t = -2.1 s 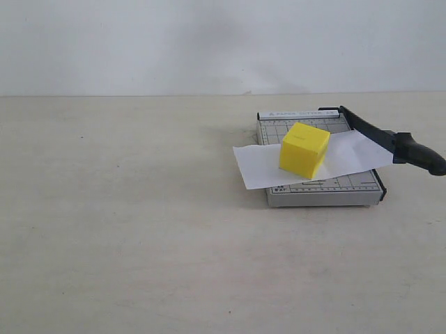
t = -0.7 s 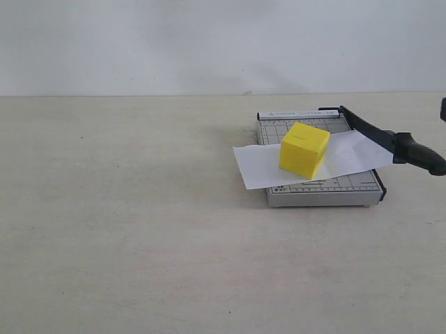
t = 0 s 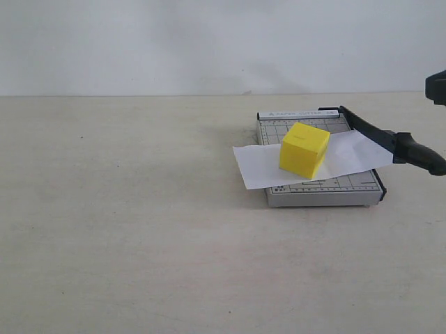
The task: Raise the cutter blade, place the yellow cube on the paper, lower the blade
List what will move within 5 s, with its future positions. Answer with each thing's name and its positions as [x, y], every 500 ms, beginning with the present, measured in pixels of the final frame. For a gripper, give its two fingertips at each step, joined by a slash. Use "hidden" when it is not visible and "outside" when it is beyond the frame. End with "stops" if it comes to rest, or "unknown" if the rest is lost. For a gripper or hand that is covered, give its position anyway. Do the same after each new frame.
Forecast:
black robot gripper: [427, 92]/[427, 81] [427, 92]/[427, 81] [425, 98]/[426, 88] [425, 101]/[426, 90] [418, 119]/[428, 102] [404, 132]/[423, 113] [397, 140]/[417, 124] [393, 149]/[414, 133] [388, 155]/[410, 138] [387, 155]/[398, 144] [384, 169]/[392, 160]

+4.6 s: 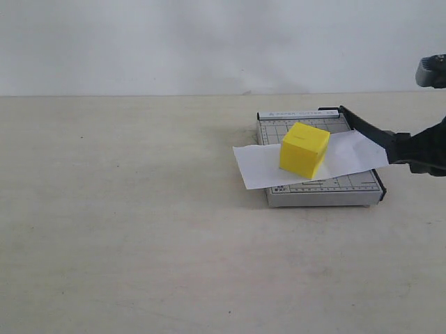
black cutter blade arm with handle: [394, 142] [393, 153] [391, 164] [390, 175] [393, 162] [394, 164] [392, 168] [391, 172] stops
black robot gripper: [387, 154]/[395, 145] [383, 172]/[392, 164] [379, 190]/[388, 182] [375, 207]/[385, 200] [384, 192]/[393, 184] [385, 198]/[395, 190] [384, 209]/[396, 200] [383, 219]/[397, 210] [388, 216]/[407, 205] [407, 179]/[433, 167] outside

